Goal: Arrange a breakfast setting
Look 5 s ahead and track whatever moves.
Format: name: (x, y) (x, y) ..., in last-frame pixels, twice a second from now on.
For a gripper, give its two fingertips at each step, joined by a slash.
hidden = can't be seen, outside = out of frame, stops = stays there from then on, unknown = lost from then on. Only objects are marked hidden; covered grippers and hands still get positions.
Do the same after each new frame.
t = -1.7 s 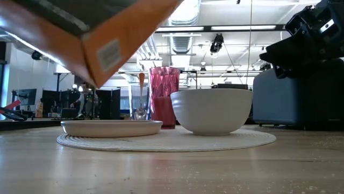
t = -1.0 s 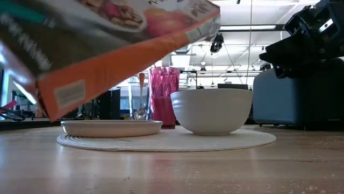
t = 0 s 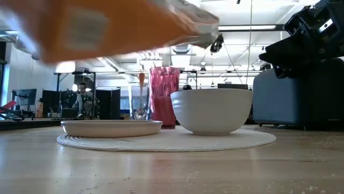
orange Pumpkin O's cereal bag: (116, 13) (148, 8) (180, 3) (193, 5) (191, 8) (192, 9) (193, 10) (195, 11) (196, 13) (196, 13) (191, 13)

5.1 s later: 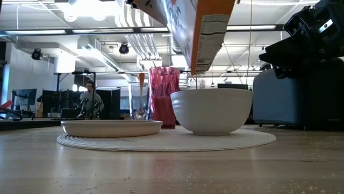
orange Pumpkin O's cereal bag: (189, 13) (180, 16) (169, 13) (110, 24) (91, 46) (59, 43) (68, 45) (76, 47) (88, 54) (86, 61) (82, 68)
robot's left gripper: outside outside outside outside outside outside outside outside (79, 22)/(79, 22) (82, 38)/(82, 38) (78, 50)/(78, 50)

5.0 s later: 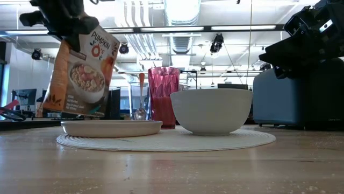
orange Pumpkin O's cereal bag: (82, 68) (76, 73) (74, 81) (77, 83) (80, 82) stops
robot's left gripper: (78, 50)/(78, 50) (74, 57)/(74, 57) (70, 65)/(70, 65) (69, 68)/(70, 68) (62, 65)/(73, 66) (52, 67)/(71, 69) (35, 68)/(58, 71) (33, 68)/(54, 67) (65, 73)/(81, 66) (92, 68)/(103, 62) (100, 60)/(109, 54)

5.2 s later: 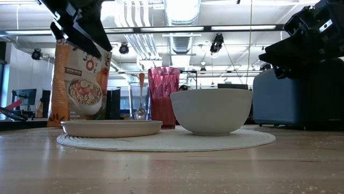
robot's left gripper: (100, 56)/(110, 50) (99, 51)/(107, 42) (99, 50)/(106, 39) (99, 51)/(107, 40) (97, 53)/(104, 42) (95, 55)/(101, 45) (91, 55)/(97, 46) (89, 53)/(94, 44) (90, 53)/(95, 45) (88, 56)/(94, 49) (88, 57)/(93, 50)
robot's right gripper: (266, 55)/(261, 60) (263, 57)/(259, 62) (260, 51)/(257, 57) (253, 40)/(251, 47) (247, 22)/(247, 30) (260, 53)/(266, 59) (261, 41)/(267, 46) (270, 40)/(280, 41) (269, 44)/(279, 45) (272, 53)/(282, 52) (279, 61)/(289, 59)

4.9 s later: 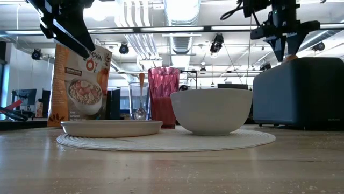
brown bagel half: (291, 72) (291, 72) (290, 71) (285, 58) (269, 41) (230, 22) (189, 17) (149, 45) (134, 69) (127, 100) (124, 120)
robot's left gripper: (88, 57)/(93, 50) (88, 57)/(93, 50) (88, 57)/(93, 50) (88, 57)/(93, 50) (88, 57)/(94, 49) (88, 56)/(95, 49) (90, 54)/(98, 46) (85, 55)/(92, 44) (82, 47)/(87, 33) stops
robot's right gripper: (279, 60)/(288, 58) (282, 60)/(287, 59) (283, 60)/(284, 60) (275, 48)/(276, 48) (263, 26)/(264, 27) (231, 4)/(232, 4) outside (161, 22)/(160, 22) (144, 49)/(144, 49) (141, 59)/(141, 60) (145, 52)/(146, 53)

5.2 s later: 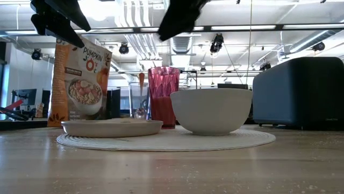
robot's left gripper: (83, 46)/(88, 31) (85, 44)/(91, 28) (85, 44)/(86, 29) (83, 43)/(76, 29) stops
robot's right gripper: (159, 35)/(160, 39) (241, 28)/(243, 37) outside outside outside outside outside outside outside outside outside

